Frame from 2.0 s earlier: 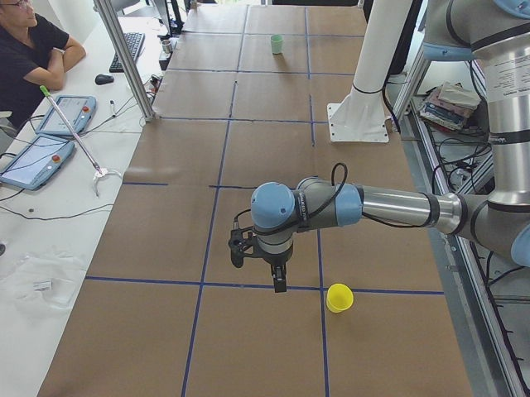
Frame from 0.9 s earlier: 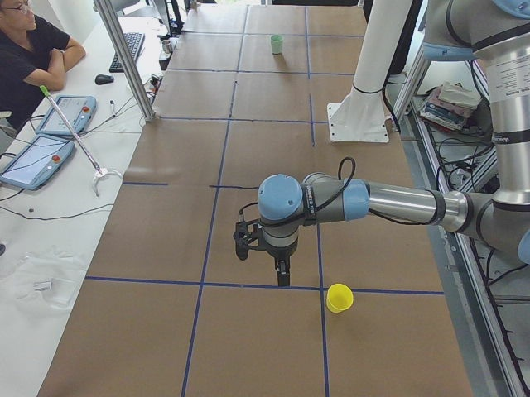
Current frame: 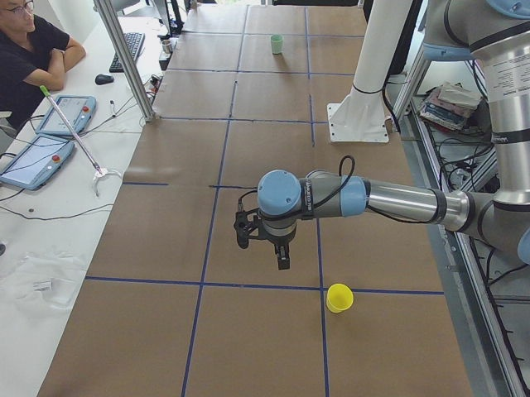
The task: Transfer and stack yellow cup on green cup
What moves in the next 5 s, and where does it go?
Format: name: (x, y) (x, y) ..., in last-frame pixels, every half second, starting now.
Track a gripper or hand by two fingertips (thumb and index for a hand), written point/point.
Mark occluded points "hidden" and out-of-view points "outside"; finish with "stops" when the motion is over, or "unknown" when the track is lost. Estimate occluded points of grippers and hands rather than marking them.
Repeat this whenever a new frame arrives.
robot's left gripper: (282, 262)/(279, 232) (277, 251)/(266, 228) (276, 249)/(260, 231) (287, 261)/(265, 249) (302, 274)/(275, 269) (323, 278)/(295, 281) (331, 275)/(304, 282) (334, 277)/(308, 284) (338, 278)/(312, 287) (340, 286)/(315, 296) (347, 291)/(322, 303)

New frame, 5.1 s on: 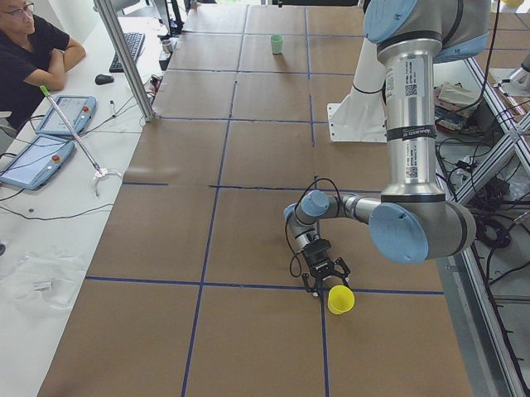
yellow cup: (340, 299) (341, 300) (342, 300) (344, 304) (332, 303) (310, 298) (272, 271) (225, 226) (204, 178) (208, 139) (224, 115)
person's hand: (54, 50)/(62, 51) (54, 50)/(62, 51) (54, 50)/(62, 51) (54, 50)/(62, 51) (52, 49)/(59, 49) (49, 48)/(54, 45) (34, 37)/(37, 30) (14, 21)/(17, 10) (16, 22)/(20, 12) stops
robot's left gripper: (348, 292)/(324, 303) (353, 293)/(329, 304) (355, 300)/(331, 312) (355, 312)/(338, 321) (360, 316)/(342, 325) (331, 317)/(310, 319) (275, 290)/(256, 284) (226, 244)/(212, 234) (200, 193)/(194, 182) (202, 155)/(202, 146) (221, 126)/(227, 118)

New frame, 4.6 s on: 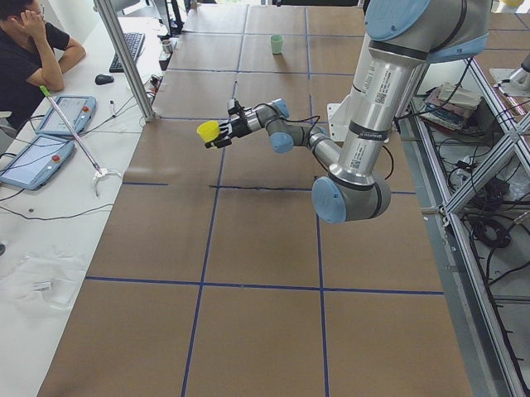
yellow cup: (209, 131) (229, 110) (248, 89) (257, 82) (264, 77) (269, 76) (273, 76) (277, 75) stops
person's hand: (17, 22)/(22, 12) (18, 22)/(22, 12) (18, 21)/(23, 11) (35, 21)/(40, 14) (49, 28)/(55, 23) (51, 52)/(58, 51) (52, 54)/(59, 54) stops
robot's left gripper: (205, 148)/(206, 139) (226, 121)/(232, 114) (243, 101)/(253, 94) (254, 88)/(266, 82) (260, 86)/(271, 81) (263, 85)/(275, 81) (266, 85)/(278, 81) (270, 85)/(282, 81) (273, 84)/(285, 80) stops
robot's right gripper: (279, 9)/(276, 4) (275, 13)/(270, 8) (265, 17)/(259, 13) (257, 30)/(252, 27) (260, 47)/(257, 44) (268, 59)/(267, 56) (275, 65)/(273, 62) (274, 67)/(273, 63) (271, 70)/(270, 66) (274, 71)/(273, 67) (277, 74)/(276, 70)

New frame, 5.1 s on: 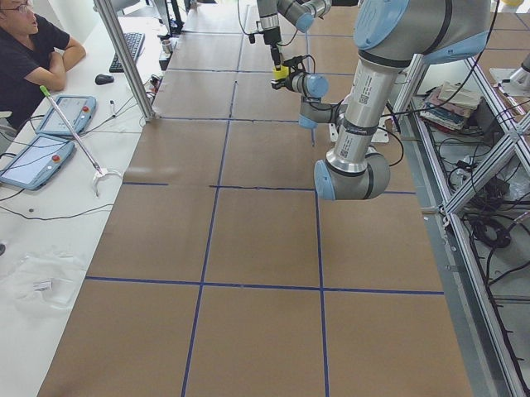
yellow cup: (281, 74) (280, 74) (280, 74) (278, 72) (274, 66) (265, 47) (259, 30) (266, 23) (270, 24) (273, 26) (275, 28)
robot's left gripper: (273, 82)/(285, 78) (273, 82)/(285, 78) (273, 82)/(285, 78) (270, 83)/(287, 77) (271, 82)/(287, 76) (271, 82)/(287, 76) (272, 83)/(288, 77) (263, 85)/(278, 79) (258, 90)/(273, 83) stops
robot's right gripper: (277, 75)/(276, 71) (278, 76)/(277, 74) (277, 75)/(277, 74) (278, 72)/(278, 72) (269, 68)/(269, 67) (258, 48)/(258, 48) (262, 28)/(262, 28) (270, 21)/(270, 21) (274, 23)/(275, 23) (276, 25)/(276, 25) (279, 26)/(279, 26)

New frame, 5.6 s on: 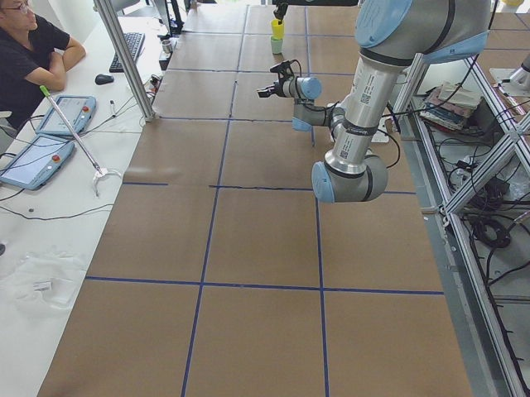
yellow cup: (277, 30) (277, 33) (277, 38) stops
robot's left gripper: (259, 92)/(274, 85) (259, 92)/(274, 85) (259, 92)/(274, 85) (249, 104)/(263, 98) (225, 129)/(239, 121) (215, 164)/(226, 155) (202, 185)/(214, 174) (191, 216)/(207, 197) (221, 260)/(231, 233) (252, 292)/(260, 261) (261, 285)/(263, 254)
robot's right gripper: (281, 28)/(281, 28) (280, 29)/(280, 28) (279, 29)/(281, 28) (274, 26)/(281, 21) (272, 17)/(278, 12) (272, 16)/(277, 10) (273, 16)/(277, 11) (274, 14)/(277, 8) (275, 10)/(277, 4) stops

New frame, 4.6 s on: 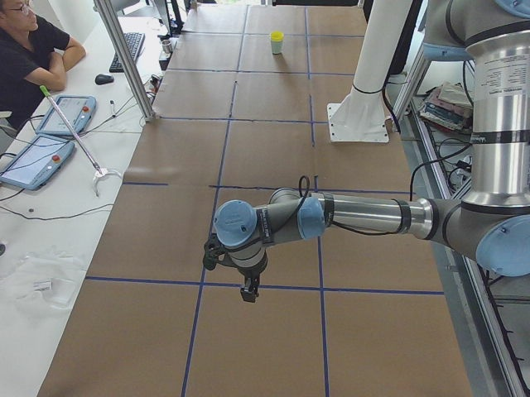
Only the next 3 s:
robot's left gripper: (255, 293)/(262, 262) (262, 284)/(264, 253) (265, 284)/(266, 253) (273, 286)/(274, 256) stops

